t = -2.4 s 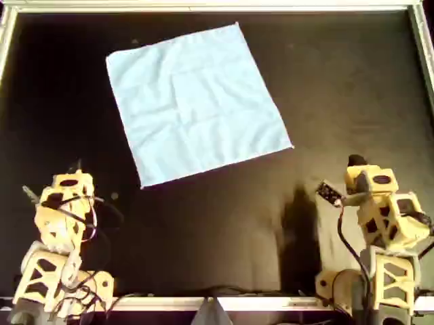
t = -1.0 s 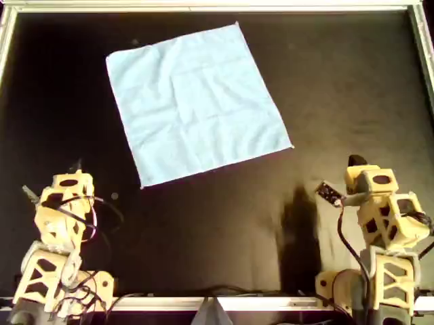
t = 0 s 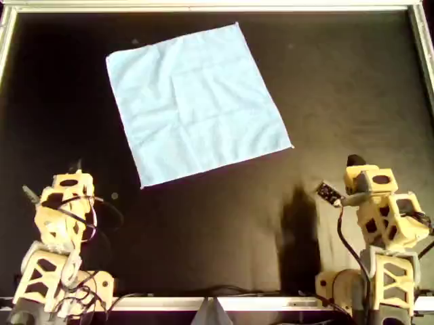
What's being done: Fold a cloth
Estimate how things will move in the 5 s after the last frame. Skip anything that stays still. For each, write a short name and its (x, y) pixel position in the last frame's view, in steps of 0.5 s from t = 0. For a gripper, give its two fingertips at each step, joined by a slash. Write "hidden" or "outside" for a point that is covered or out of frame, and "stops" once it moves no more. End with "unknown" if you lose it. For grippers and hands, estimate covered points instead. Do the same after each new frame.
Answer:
left gripper: (77, 164)/(80, 160) (77, 164)/(80, 160) (75, 164)/(79, 160) (92, 169)/(97, 167) (114, 175)/(119, 177) (136, 180)/(142, 186) (143, 176)/(149, 188) (144, 171)/(151, 186) (145, 171)/(152, 186) (147, 176)/(151, 183) (147, 176)/(150, 178)
right gripper: (350, 158)/(354, 156) (350, 158)/(354, 156) (350, 158)/(357, 151) (336, 160)/(342, 151) (318, 162)/(321, 152) (301, 165)/(300, 153) (286, 156)/(283, 144) (281, 146)/(278, 135) (280, 141)/(276, 130) (280, 140)/(277, 131) (281, 141)/(281, 138)

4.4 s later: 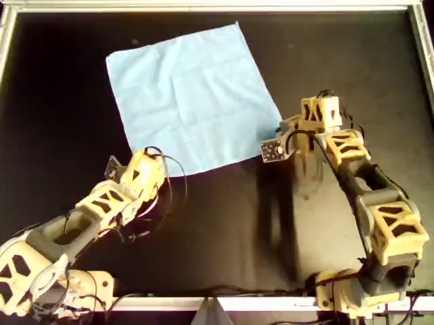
light blue cloth: (195, 104) (195, 104) (199, 108) (202, 117) (202, 128) (202, 133) stops
left gripper: (147, 175)/(151, 183) (148, 176)/(151, 179) (146, 175)/(148, 177) (140, 179)/(143, 182) (133, 188)/(135, 190) (130, 190)/(133, 193) stops
right gripper: (279, 140)/(276, 130) (280, 139)/(280, 137) (284, 147)/(284, 144) (287, 162)/(287, 159) (290, 180)/(290, 177) (296, 186)/(296, 181) (303, 192)/(303, 179) (286, 203)/(283, 193) (274, 196)/(269, 187) (272, 190)/(267, 181) (272, 188)/(271, 185)

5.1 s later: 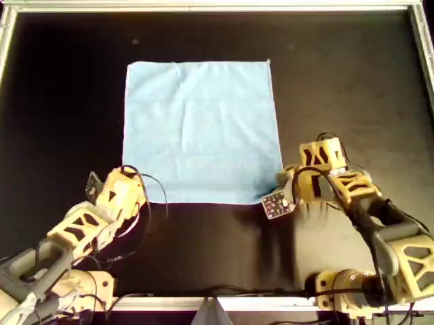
light blue cloth: (201, 133) (201, 129) (201, 111) (201, 101) (201, 97) stops
left gripper: (130, 191)/(132, 194) (131, 175)/(134, 178) (139, 126)/(142, 128) (139, 98)/(142, 100) (140, 87)/(143, 90) (140, 83)/(144, 86) (136, 82)/(144, 87) (129, 79)/(137, 82) (95, 81)/(100, 78) (52, 119)/(58, 115) (60, 136)/(64, 132)
right gripper: (273, 188)/(273, 186) (275, 176)/(275, 173) (264, 126)/(263, 123) (255, 96)/(255, 93) (254, 83)/(254, 81) (263, 79)/(263, 75) (267, 81)/(266, 71) (279, 72)/(279, 61) (304, 69)/(304, 58) (397, 97)/(406, 76) (360, 166)/(366, 159)

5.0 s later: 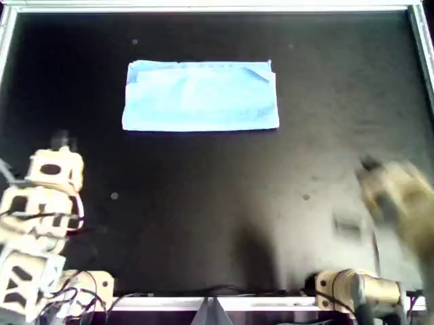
left gripper: (60, 136)/(64, 132) (79, 152)/(84, 148) (89, 164)/(94, 160) (90, 166)/(95, 162) (96, 171)/(100, 167) (108, 162)/(115, 165) (119, 139)/(125, 144) (125, 123)/(131, 131) (128, 122)/(132, 128) (131, 120)/(134, 124) (133, 121)/(135, 124)
right gripper: (360, 166)/(366, 159) (355, 165)/(360, 156) (343, 176)/(346, 167) (340, 178)/(344, 168) (320, 173)/(323, 163) (305, 176)/(309, 165) (275, 150)/(274, 139) (269, 129)/(267, 117) (268, 126)/(267, 118) (267, 124)/(267, 119) (268, 126)/(268, 124)

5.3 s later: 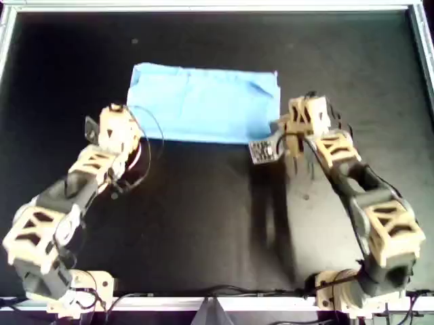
light blue cloth: (203, 106) (208, 133) (209, 144) (209, 148) (209, 148) (209, 148) (208, 148) (208, 148) (209, 148) (209, 148) (205, 147)
left gripper: (134, 125)/(136, 127) (136, 153)/(138, 156) (134, 169)/(136, 172) (125, 172)/(130, 175) (115, 164)/(120, 164) (111, 159)/(115, 158) stops
right gripper: (270, 133)/(270, 130) (279, 157)/(279, 154) (281, 171)/(281, 169) (287, 184)/(286, 174) (291, 192)/(291, 180) (289, 189)/(288, 178) (286, 182)/(283, 172) (286, 184)/(284, 173) (285, 183)/(282, 173) (282, 177)/(280, 171) (268, 161)/(268, 158)

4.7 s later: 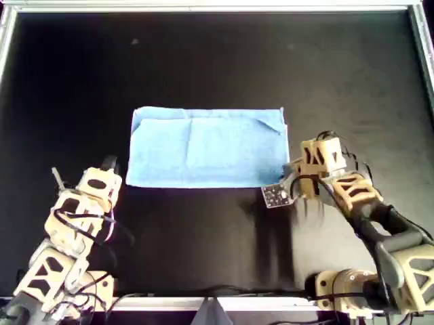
light blue cloth: (209, 148) (202, 146) (179, 144) (171, 146) stops
right gripper: (282, 177)/(281, 174) (258, 150)/(258, 148) (188, 133)/(188, 130) (144, 143)/(145, 139) (169, 149)/(170, 144) (226, 142)/(228, 132) (305, 142)/(307, 135) (344, 155)/(346, 152) (335, 167)/(339, 164) (326, 171)/(330, 169) (326, 171)/(330, 169)

